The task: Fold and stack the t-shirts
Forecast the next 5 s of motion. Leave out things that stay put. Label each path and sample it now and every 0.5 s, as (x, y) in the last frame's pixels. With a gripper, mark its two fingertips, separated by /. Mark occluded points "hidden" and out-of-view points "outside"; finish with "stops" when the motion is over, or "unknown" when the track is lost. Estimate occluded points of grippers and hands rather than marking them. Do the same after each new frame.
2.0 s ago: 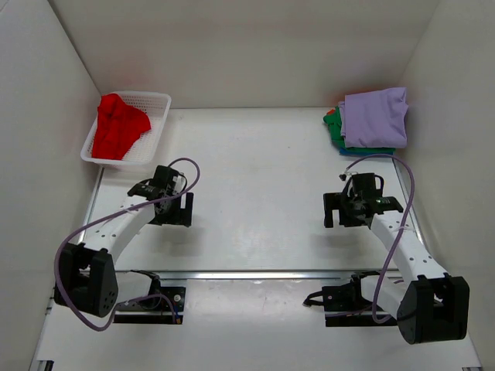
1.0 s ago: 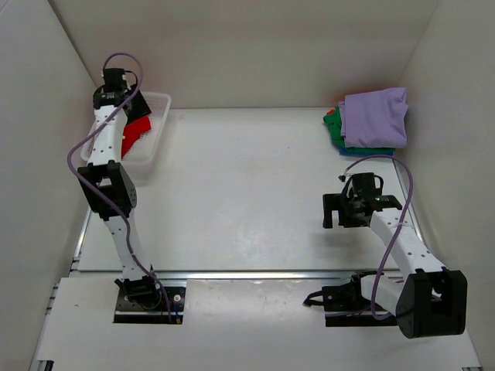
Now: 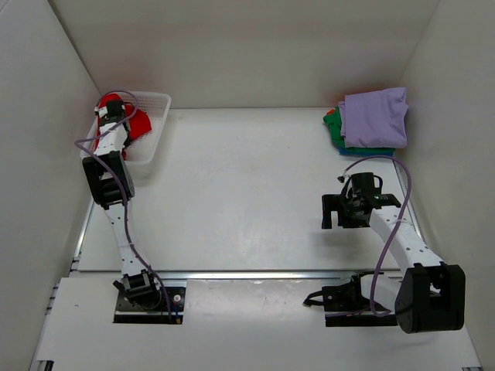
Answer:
red t-shirt: (120, 127) (130, 118) (209, 157) (229, 199) (234, 210) (236, 210) (240, 205) (240, 205) (240, 206) (244, 178) (244, 185)
robot's left gripper: (118, 148)/(118, 148) (127, 84)/(127, 84) (168, 88)/(168, 88) (180, 193)/(197, 186) (183, 245)/(204, 238) (205, 248)/(205, 248) (201, 207)/(201, 207) (197, 210)/(197, 210) (196, 218)/(196, 218) (174, 136)/(174, 136) (177, 121)/(177, 121)
robot's right gripper: (323, 226)/(348, 225) (324, 226)/(349, 225) (326, 221)/(351, 220) (322, 217)/(346, 217) (291, 241)/(311, 242) (293, 248)/(293, 248) (307, 232)/(307, 232) (303, 245)/(317, 246) (301, 245)/(301, 245) (329, 176)/(329, 176) (339, 155)/(339, 155)

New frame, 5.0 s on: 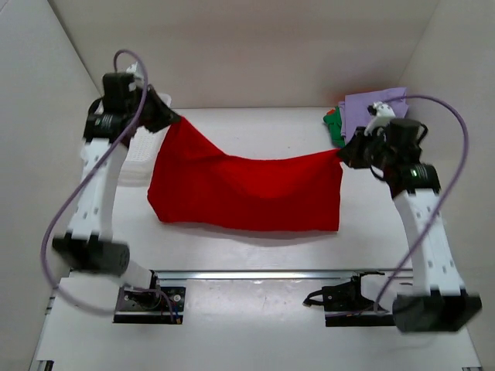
red t-shirt: (244, 185) (270, 111) (256, 165) (254, 191) (255, 169) (251, 111) (249, 169) (253, 188) (253, 185) stops
robot's left gripper: (179, 116)/(179, 116) (154, 60)/(154, 60) (191, 192)/(191, 192) (194, 226)/(194, 226) (187, 126)/(187, 126) (152, 100)/(152, 100) (184, 207)/(184, 207) (187, 221)/(187, 221) (185, 196)/(185, 196) (186, 188)/(187, 188) (178, 167)/(189, 162)
robot's right gripper: (338, 152)/(338, 152) (368, 67)/(368, 67) (336, 203)/(336, 203) (334, 214)/(334, 214) (336, 153)/(336, 153) (359, 108)/(359, 108) (336, 206)/(336, 206) (334, 220)/(334, 220) (336, 219)/(336, 219) (335, 212)/(338, 213) (332, 193)/(343, 196)

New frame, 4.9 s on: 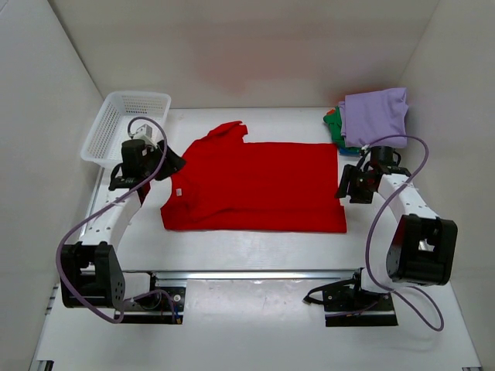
red t-shirt: (253, 182) (253, 182) (251, 193) (250, 200) stops
robot's left gripper: (174, 166)/(186, 160) (196, 200)/(205, 195) (193, 214)/(202, 210) (187, 211)/(198, 206) (186, 184)/(198, 179) (182, 225)/(196, 219) (180, 226)/(194, 221) (179, 227)/(190, 224) (184, 210)/(184, 210) (181, 195)/(181, 195) (184, 190)/(184, 190)
robot's right gripper: (336, 196)/(347, 200) (307, 196)/(318, 198) (304, 208)/(314, 211) (307, 208)/(318, 210) (322, 187)/(334, 190) (331, 218)/(341, 221) (332, 223)/(342, 226) (336, 225)/(338, 225) (339, 222)/(339, 222) stops

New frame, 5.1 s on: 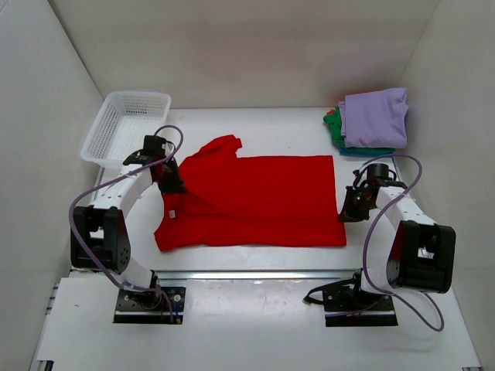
red t-shirt: (249, 198) (249, 197) (249, 197) (249, 197) (249, 197) (249, 197) (248, 208) (249, 212) (249, 214) (249, 214) (253, 208)
robot's left gripper: (184, 190)/(184, 190) (180, 168)/(193, 161) (196, 135)/(208, 128) (208, 143)/(219, 135) (216, 137)/(216, 137) (207, 146)/(207, 146) (195, 168)/(195, 168) (192, 188)/(192, 188) (187, 204)/(189, 202) (191, 205)/(198, 200) (212, 201)/(220, 196)
robot's right gripper: (339, 219)/(339, 219) (336, 194)/(348, 197) (326, 168)/(339, 172) (320, 153)/(332, 157) (324, 156)/(324, 156) (329, 158)/(329, 158) (331, 182)/(331, 182) (332, 195)/(332, 195) (336, 201)/(339, 203) (327, 189)/(328, 190) (321, 202)/(321, 202)

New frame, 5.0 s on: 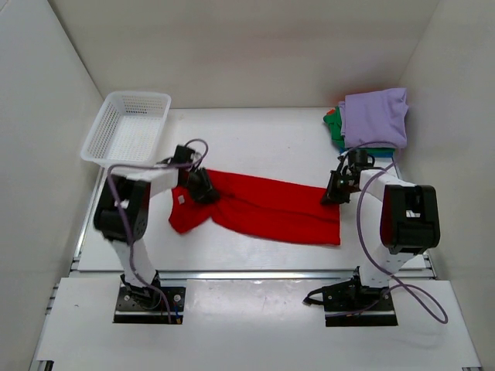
red t-shirt: (254, 207) (257, 197) (258, 193) (258, 193) (259, 194) (260, 195) (261, 196) (261, 196) (261, 197) (261, 198) (261, 188)
robot's left gripper: (212, 201)/(220, 196) (247, 147)/(254, 143) (234, 151)/(247, 144) (205, 254)/(221, 249) (220, 255)/(230, 252) (217, 263)/(217, 263) (221, 265)/(231, 261) (228, 266)/(233, 265) (230, 267)/(230, 267) (228, 266)/(228, 266) (232, 223)/(232, 223)
robot's right gripper: (321, 202)/(321, 202) (273, 247)/(273, 247) (275, 215)/(285, 217) (285, 253)/(297, 255) (279, 262)/(281, 262) (288, 265)/(288, 265) (287, 267)/(287, 267) (285, 268)/(285, 268) (285, 268)/(285, 268) (291, 269)/(291, 269) (287, 236)/(287, 236)

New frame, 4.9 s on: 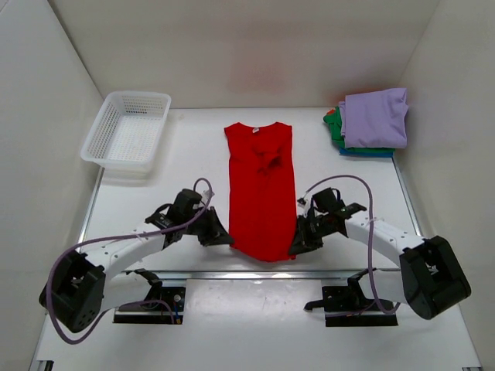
red t-shirt: (261, 191) (261, 176) (261, 169) (261, 169) (254, 192) (251, 194) (252, 181) (253, 176) (250, 176) (273, 170) (337, 124)
robot's left gripper: (234, 241)/(234, 241) (236, 173)/(237, 172) (223, 194)/(231, 185) (235, 214)/(237, 211) (228, 243)/(229, 243) (222, 240)/(222, 240) (220, 143)/(227, 135) (215, 171)/(221, 161) (212, 179)/(218, 170) (210, 182)/(215, 174) (212, 185)/(217, 177)
robot's right gripper: (289, 253)/(289, 253) (287, 178)/(290, 178) (292, 196)/(302, 199) (291, 211)/(291, 211) (292, 234)/(292, 234) (288, 240)/(288, 240) (285, 143)/(292, 146) (285, 173)/(297, 179) (268, 168)/(276, 171) (286, 165)/(287, 165) (348, 107)/(349, 106)

